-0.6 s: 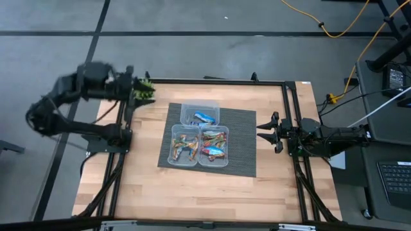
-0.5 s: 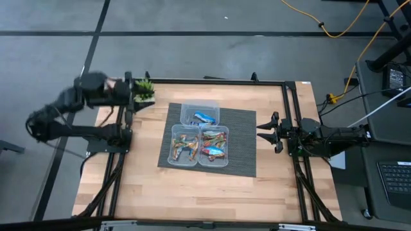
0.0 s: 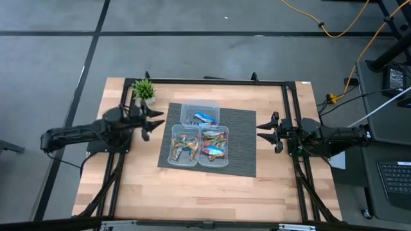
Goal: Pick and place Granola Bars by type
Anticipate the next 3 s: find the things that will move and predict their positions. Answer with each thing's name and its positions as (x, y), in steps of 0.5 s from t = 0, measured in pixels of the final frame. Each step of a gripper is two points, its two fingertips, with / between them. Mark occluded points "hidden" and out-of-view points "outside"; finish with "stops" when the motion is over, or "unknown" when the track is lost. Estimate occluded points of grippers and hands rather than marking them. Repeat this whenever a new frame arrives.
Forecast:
robot's left gripper: (164, 114)/(165, 120) (165, 113)/(166, 119) (163, 118)/(162, 124) (161, 122)/(159, 128) (165, 127)/(165, 134) stops

